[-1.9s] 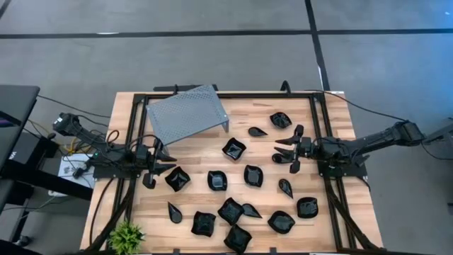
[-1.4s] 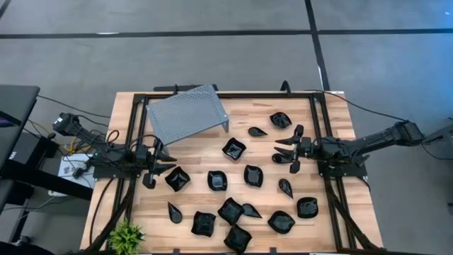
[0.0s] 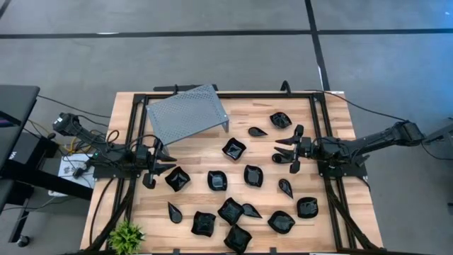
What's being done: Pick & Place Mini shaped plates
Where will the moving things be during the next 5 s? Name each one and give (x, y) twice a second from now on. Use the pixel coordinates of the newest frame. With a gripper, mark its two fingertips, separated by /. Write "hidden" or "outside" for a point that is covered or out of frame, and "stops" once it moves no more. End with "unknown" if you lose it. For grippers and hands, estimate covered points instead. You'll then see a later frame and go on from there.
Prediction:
black square mini plate: (178, 178) (178, 178) (178, 178) (178, 178) (178, 178) (178, 178) (178, 178) (178, 178) (178, 178) (178, 178) (181, 166)
robot's left gripper: (177, 161)/(176, 165) (177, 161)/(176, 165) (177, 161)/(176, 165) (177, 161)/(176, 165) (176, 160)/(175, 164) (173, 161)/(171, 165) (184, 177)/(184, 181) (184, 183)/(185, 190) (184, 181)/(185, 188) (184, 183)/(184, 184) (195, 181)/(195, 182)
robot's right gripper: (274, 147)/(275, 141) (274, 147)/(275, 141) (274, 147)/(275, 141) (274, 147)/(275, 141) (274, 147)/(275, 141) (275, 145)/(276, 139) (280, 133)/(282, 127) (279, 134)/(281, 127) (272, 146)/(272, 136) (258, 148)/(259, 139) (252, 149)/(253, 139)

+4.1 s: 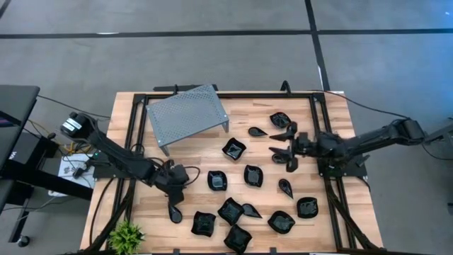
black square mini plate: (178, 178) (178, 178) (181, 159) (172, 132) (163, 122) stops
robot's left gripper: (183, 181)/(185, 188) (184, 185)/(184, 185) (195, 173)/(195, 173) (175, 133)/(175, 133) (169, 129)/(169, 129) (167, 125)/(168, 128) (176, 124)/(177, 129) (200, 152)/(200, 157) (222, 158)/(221, 164) (228, 151)/(227, 159) (227, 155)/(226, 160)
robot's right gripper: (268, 148)/(269, 138) (257, 149)/(258, 140) (250, 149)/(252, 139) (246, 150)/(247, 141) (245, 147)/(247, 139) (245, 148)/(247, 140) (245, 147)/(247, 138) (246, 150)/(247, 142) (247, 153)/(248, 146) (255, 152)/(258, 146) (254, 151)/(257, 145)

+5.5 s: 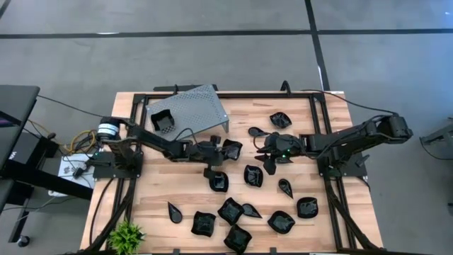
black square mini plate: (231, 149) (213, 150) (186, 129) (165, 113) (163, 117) stops
black leaf-shaped mini plate: (219, 181) (219, 181) (219, 181) (219, 181) (219, 181) (219, 181) (219, 181) (219, 181) (218, 181) (218, 180) (213, 167)
robot's left gripper: (227, 159)/(227, 159) (210, 161)/(210, 162) (179, 130)/(179, 131) (164, 120)/(164, 120) (166, 123)/(166, 124) (168, 119)/(169, 123) (191, 156)/(190, 161) (207, 182)/(205, 186) (214, 188)/(210, 195) (214, 187)/(213, 189) (213, 182)/(213, 182)
robot's right gripper: (254, 157)/(256, 152) (253, 156)/(254, 151) (247, 159)/(247, 152) (247, 160)/(247, 153) (247, 160)/(248, 153) (247, 160)/(248, 153) (247, 160)/(248, 153) (247, 160)/(248, 153) (247, 156)/(248, 149) stops

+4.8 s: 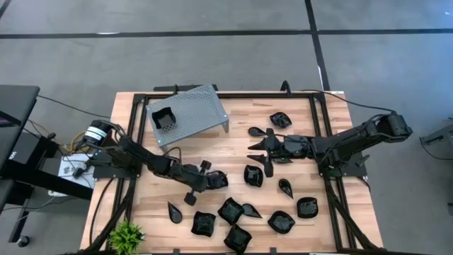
black leaf-shaped mini plate: (217, 180) (208, 151) (198, 125) (191, 117) (187, 112) stops
robot's left gripper: (214, 190)/(214, 190) (206, 161)/(206, 161) (200, 129)/(200, 129) (194, 119)/(194, 119) (194, 118)/(194, 119) (197, 120)/(198, 124) (202, 169)/(201, 173) (201, 173)/(200, 177) stops
robot's right gripper: (247, 155)/(248, 148) (247, 155)/(248, 148) (247, 155)/(248, 148) (247, 155)/(248, 149) (247, 155)/(248, 149) (247, 156)/(248, 148) (247, 157)/(247, 150) (231, 181)/(230, 173) (239, 170)/(240, 161) (271, 169)/(273, 161) (276, 165)/(278, 158)

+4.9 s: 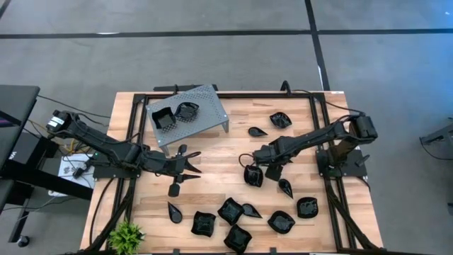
robot's right gripper: (275, 164)/(278, 157) (277, 164)/(279, 157) (277, 162)/(279, 157) (275, 162)/(278, 156) (276, 163)/(279, 157) (277, 161)/(278, 160) (266, 158)/(266, 158) (214, 132)/(214, 132) (216, 106)/(216, 106) (209, 102)/(209, 102) (207, 106)/(207, 106)

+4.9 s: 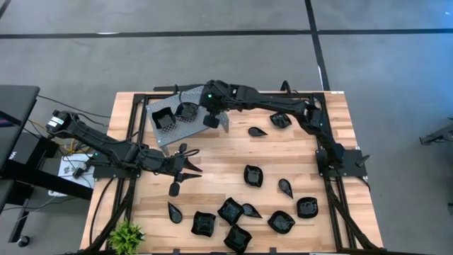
robot's right gripper: (207, 106)/(207, 106) (207, 109)/(207, 109) (206, 112)/(207, 108) (211, 108)/(212, 102) (248, 118)/(250, 111) (257, 143)/(259, 138) (251, 142)/(252, 137) (254, 138)/(254, 133) (256, 133)/(256, 128) (255, 134)/(256, 129) (257, 134)/(257, 133)

